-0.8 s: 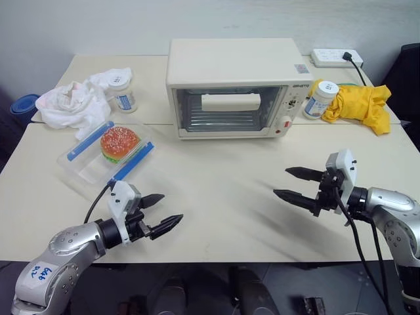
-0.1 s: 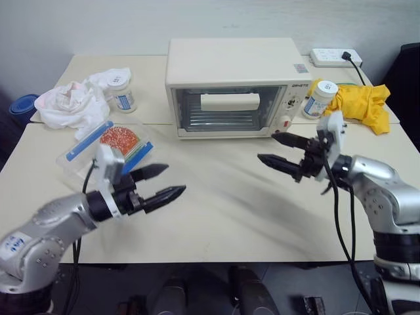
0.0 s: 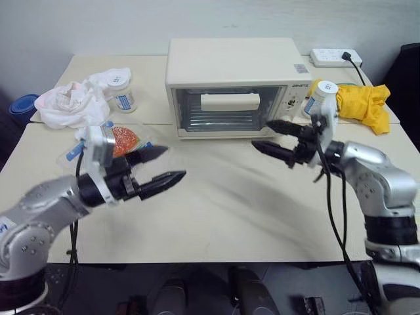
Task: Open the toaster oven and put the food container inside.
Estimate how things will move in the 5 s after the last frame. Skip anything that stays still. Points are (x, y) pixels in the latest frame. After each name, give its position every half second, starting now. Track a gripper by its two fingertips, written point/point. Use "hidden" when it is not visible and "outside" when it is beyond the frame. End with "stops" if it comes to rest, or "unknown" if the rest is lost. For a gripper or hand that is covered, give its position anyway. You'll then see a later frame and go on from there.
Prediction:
glass toaster oven door: (228, 111) (224, 121) (222, 131) (223, 144) (224, 157) (226, 161) (226, 161) stops
clear food container with blue clips: (107, 154) (103, 155) (101, 156) (102, 155) (106, 154) (108, 153) (108, 153) (108, 154) (108, 154) (102, 157) (153, 148)
toy hamburger: (120, 144) (116, 145) (114, 146) (116, 145) (118, 145) (121, 144) (121, 143) (121, 144) (121, 144) (119, 149) (167, 146)
left gripper: (169, 148)/(186, 173) (171, 108)/(187, 126) (178, 99)/(188, 109) (190, 136)/(193, 138) (199, 161)/(200, 163) (164, 175)/(173, 185) (93, 173)/(117, 176) (67, 174)/(83, 164) (87, 173)/(95, 162) (82, 173)/(86, 168) (123, 155)/(124, 153)
right gripper: (266, 123)/(251, 142) (256, 124)/(242, 144) (250, 132)/(236, 151) (265, 153)/(251, 173) (289, 159)/(278, 183) (272, 146)/(268, 174) (251, 141)/(251, 171) (240, 141)/(241, 172) (240, 144)/(239, 176) (249, 153)/(248, 185) (268, 156)/(265, 186)

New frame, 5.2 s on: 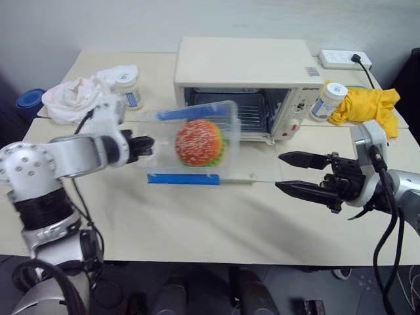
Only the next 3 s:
clear food container with blue clips: (190, 142) (226, 144) (226, 148) (228, 148) (228, 133) (228, 113) (225, 108)
toy hamburger: (200, 143) (234, 145) (236, 147) (239, 148) (238, 134) (238, 108) (234, 105)
left gripper: (153, 143)/(154, 141) (190, 149)/(191, 147) (178, 119)/(184, 113) (175, 171)/(177, 169) (199, 160)/(201, 158) (206, 132)/(207, 130) (161, 134)/(164, 137)
right gripper: (278, 156)/(274, 184) (288, 159)/(281, 187) (287, 169)/(278, 192) (264, 190)/(264, 192) (244, 155)/(243, 157) (251, 128)/(250, 129) (265, 173)/(264, 175)

